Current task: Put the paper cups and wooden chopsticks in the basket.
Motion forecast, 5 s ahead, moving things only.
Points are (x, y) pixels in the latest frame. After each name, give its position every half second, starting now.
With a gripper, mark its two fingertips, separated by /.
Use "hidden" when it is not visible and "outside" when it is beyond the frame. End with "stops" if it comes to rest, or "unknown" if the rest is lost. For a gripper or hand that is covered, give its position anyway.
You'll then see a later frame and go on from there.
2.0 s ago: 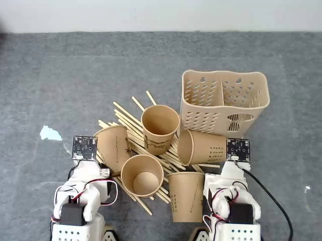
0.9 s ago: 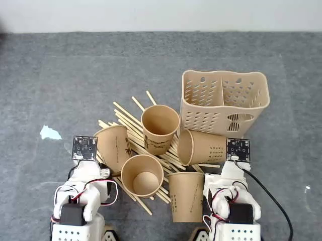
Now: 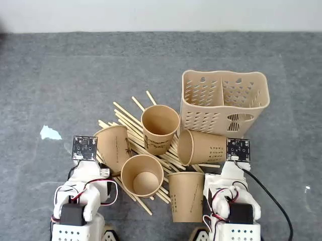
brown paper cup: (203, 148) (203, 148) (203, 148) (203, 148) (203, 148) (203, 148) (203, 148) (203, 148) (202, 148) (198, 149) (182, 147)
brown paper cup: (159, 129) (159, 129) (159, 129) (159, 129) (159, 129) (159, 129) (159, 129) (159, 129) (159, 129) (156, 128) (144, 126)
right gripper: (221, 176)/(226, 176) (214, 177)/(219, 177) (215, 175)/(220, 174) (203, 150)/(209, 151) (190, 145)/(196, 145) (193, 140)/(205, 138) (187, 144)/(202, 141) (181, 149)/(198, 143) (187, 144)/(201, 140) (195, 143)/(200, 142) (197, 141)/(201, 140)

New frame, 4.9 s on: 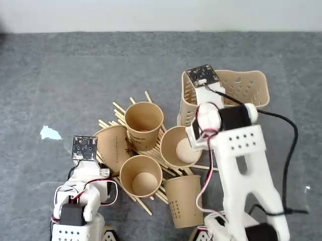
brown paper cup: (182, 147) (182, 145) (211, 116) (231, 97) (240, 92) (248, 87) (248, 83) (242, 96) stops
right gripper: (196, 142)/(200, 140) (199, 140)/(203, 138) (229, 116)/(234, 114) (249, 100)/(254, 97) (253, 94)/(258, 92) (258, 88)/(262, 86) (255, 80)/(259, 80) (248, 75)/(262, 75) (219, 96)/(234, 94) (169, 135)/(183, 130) (156, 163)/(168, 154)

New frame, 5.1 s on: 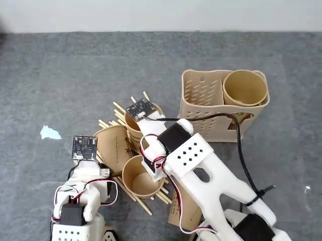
brown paper cup: (143, 177) (140, 189) (151, 164) (198, 108) (247, 82) (246, 84) (244, 83) (248, 84) (245, 90) (243, 94) (243, 94)
wooden chopstick: (119, 177) (113, 185) (111, 188) stops
wooden chopstick: (106, 168) (104, 171) (98, 174) stops
right gripper: (155, 168)/(168, 158) (154, 178)/(160, 173) (167, 154)/(171, 151) (216, 103)/(221, 101) (267, 81)/(271, 80) (265, 83)/(269, 84) (262, 79)/(267, 80) (249, 82)/(259, 83) (211, 95)/(224, 93) (183, 105)/(197, 103) (169, 113)/(179, 110)

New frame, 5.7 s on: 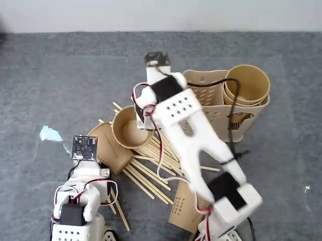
brown paper cup: (134, 128) (170, 94) (228, 69) (250, 76) (250, 85) (253, 85) (253, 85) (249, 87) (245, 89) (245, 92) (245, 95)
right gripper: (150, 123)/(154, 122) (188, 95)/(192, 93) (246, 76)/(250, 74) (269, 78)/(273, 79) (269, 89)/(273, 90) (271, 85)/(276, 86) (268, 83)/(273, 84) (259, 86)/(267, 87) (250, 90)/(261, 90) (246, 92)/(256, 93) (242, 95)/(251, 96)

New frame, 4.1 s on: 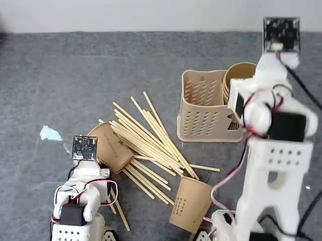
brown paper cup: (191, 204) (191, 204) (191, 204) (191, 204) (191, 205) (190, 207) (189, 209) (187, 198) (184, 166) (180, 134) (214, 95)
right gripper: (249, 90)/(260, 90) (245, 93)/(255, 93) (238, 102)/(247, 102) (217, 139)/(227, 135) (201, 164)/(213, 158) (195, 173)/(207, 167) (189, 182)/(200, 175) (185, 177)/(194, 171) (182, 153)/(189, 148) (179, 129)/(185, 125) (201, 103)/(206, 100)

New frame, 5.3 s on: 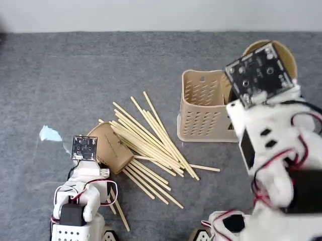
brown paper cup: (259, 73) (258, 70) (261, 75) (247, 87) stops
brown paper cup: (109, 147) (109, 147) (109, 147) (109, 147) (109, 147) (109, 147) (109, 147) (109, 147) (109, 147) (116, 150) (135, 159)
left gripper: (94, 170)/(99, 170) (94, 170)/(99, 170) (94, 170)/(99, 170) (94, 170)/(99, 170) (94, 170)/(99, 170) (92, 170)/(97, 170) (64, 175)/(69, 174) (47, 182)/(52, 179) stops
right gripper: (234, 87)/(240, 84) (235, 65)/(241, 62) (250, 75)/(256, 71) (208, 84)/(220, 79) (170, 90)/(184, 86) (169, 118)/(182, 111) (155, 131)/(168, 123) (116, 140)/(127, 131) (95, 142)/(106, 132) (98, 141)/(107, 133) (120, 146)/(124, 143)

